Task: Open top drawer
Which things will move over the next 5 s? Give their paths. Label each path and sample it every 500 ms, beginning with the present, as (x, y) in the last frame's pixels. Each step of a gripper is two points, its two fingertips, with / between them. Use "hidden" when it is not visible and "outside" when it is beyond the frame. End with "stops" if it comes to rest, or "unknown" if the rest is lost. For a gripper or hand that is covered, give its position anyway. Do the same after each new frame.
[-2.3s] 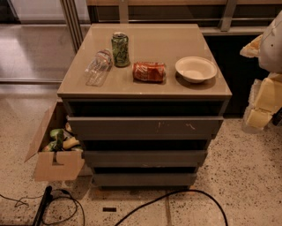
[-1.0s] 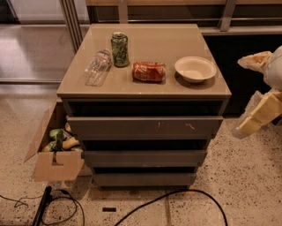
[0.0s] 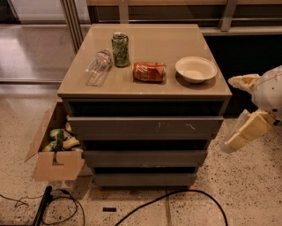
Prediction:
robot gripper: (229, 81)/(224, 150) (218, 96)/(212, 160) (207, 112)/(200, 171) (199, 122)/(190, 177) (196, 118)/(185, 175) (199, 117)/(186, 174) (199, 115)/(184, 173) (193, 110)/(176, 164) (189, 108)/(170, 157) (188, 107)/(169, 154) (189, 107)/(169, 152)

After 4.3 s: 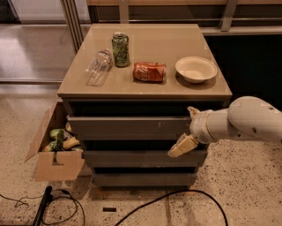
robot gripper: (188, 107)/(169, 154) (188, 107)/(169, 153) (188, 107)/(168, 152) (187, 106)/(167, 151) (184, 104)/(164, 147) (182, 103)/(162, 145) (178, 107)/(163, 137) (173, 113)/(165, 128) (172, 117)/(167, 128) (171, 120)/(167, 130) (171, 122)/(167, 131)

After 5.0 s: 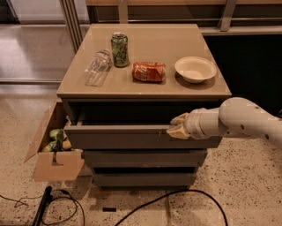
robot gripper: (171, 122)/(167, 131) (175, 116)/(166, 137) (179, 110)/(164, 142) (181, 107)/(163, 145) (177, 113)/(165, 140) (174, 120)/(167, 136) (172, 125)/(167, 138) (171, 128)/(167, 139) (171, 128)/(167, 139) (173, 124)/(166, 142) (180, 112)/(163, 151)

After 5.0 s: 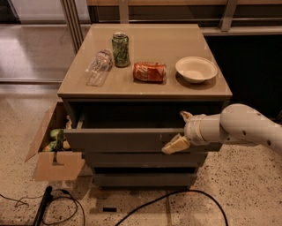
gray top drawer: (145, 128) (145, 128) (145, 130) (145, 132) (145, 133) (145, 134) (145, 133) (145, 133) (145, 133) (145, 136) (145, 138)
robot gripper: (180, 112)/(163, 151) (178, 115)/(163, 148) (175, 124)/(165, 146) (171, 133)/(167, 145) (171, 135)/(167, 146) (172, 135)/(167, 149) (174, 131)/(166, 152) (178, 123)/(165, 159) (177, 124)/(164, 158) (177, 136)/(170, 154) (181, 134)/(171, 167)

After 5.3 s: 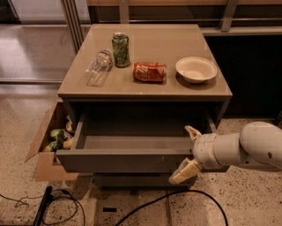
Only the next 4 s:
gray top drawer: (145, 139) (145, 139) (145, 141) (145, 142) (145, 143) stops
robot gripper: (185, 127)/(171, 181) (182, 130)/(169, 176) (180, 138)/(170, 171) (178, 149)/(172, 166) (177, 155)/(173, 166) (178, 157)/(174, 168) (178, 158)/(174, 169) (181, 151)/(174, 175) (189, 136)/(175, 192)

